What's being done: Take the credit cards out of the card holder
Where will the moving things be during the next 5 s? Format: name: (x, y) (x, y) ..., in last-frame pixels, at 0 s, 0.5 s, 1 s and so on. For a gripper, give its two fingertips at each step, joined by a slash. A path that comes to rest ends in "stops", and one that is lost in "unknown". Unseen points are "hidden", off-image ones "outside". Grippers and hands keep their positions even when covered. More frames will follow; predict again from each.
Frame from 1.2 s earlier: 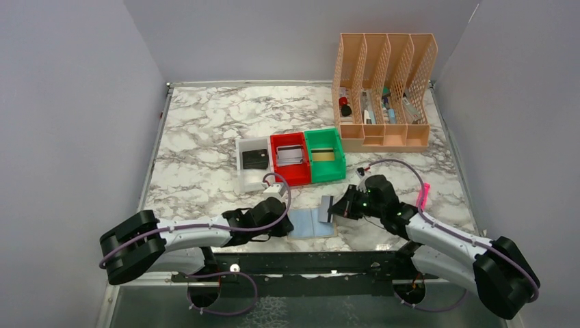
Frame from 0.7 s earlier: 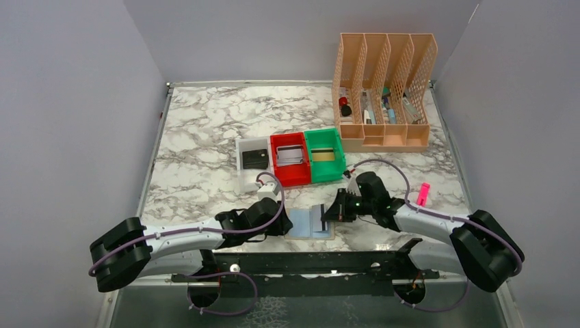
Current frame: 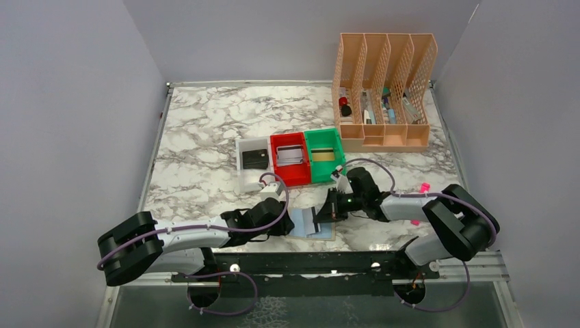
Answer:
grey card with black stripe: (310, 220) (311, 198) (310, 176) hidden hidden hidden hidden hidden hidden hidden (289, 155)
robot's left gripper: (287, 225)/(294, 225) (276, 221)/(290, 222) (251, 214)/(272, 211) (254, 216)/(274, 213) (253, 217)/(273, 214) (252, 218)/(273, 215) (252, 218)/(273, 215) (251, 218)/(273, 216) (252, 218)/(273, 216) (254, 219)/(275, 217) (270, 212)/(287, 213)
robot's right gripper: (314, 221)/(314, 221) (315, 201)/(315, 201) (316, 177)/(316, 177) (302, 171)/(302, 171) (292, 155)/(292, 155) (291, 151)/(291, 151) (290, 151)/(290, 151) (290, 149)/(290, 147) (289, 150)/(290, 146) (294, 154)/(298, 149) (321, 213)/(327, 211)

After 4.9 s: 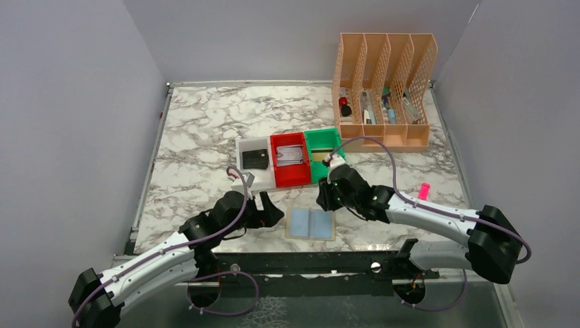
robot's left gripper: (265, 213)/(283, 214) (281, 219)/(298, 223) (286, 225)/(305, 230) (289, 223)/(306, 227) (290, 217)/(308, 221) (290, 214)/(309, 218) (294, 219)/(313, 223) (296, 219)/(313, 222) (300, 220)/(316, 222) (292, 223)/(308, 225) (267, 195)/(293, 196)
robot's right gripper: (317, 200)/(323, 198) (323, 222)/(329, 221) (324, 221)/(330, 221) (324, 221)/(330, 221) (324, 221)/(330, 221) (324, 221)/(330, 221) (324, 221)/(331, 221) (325, 221)/(332, 221) (318, 220)/(323, 220) (321, 214)/(328, 213) (336, 179)/(353, 179)

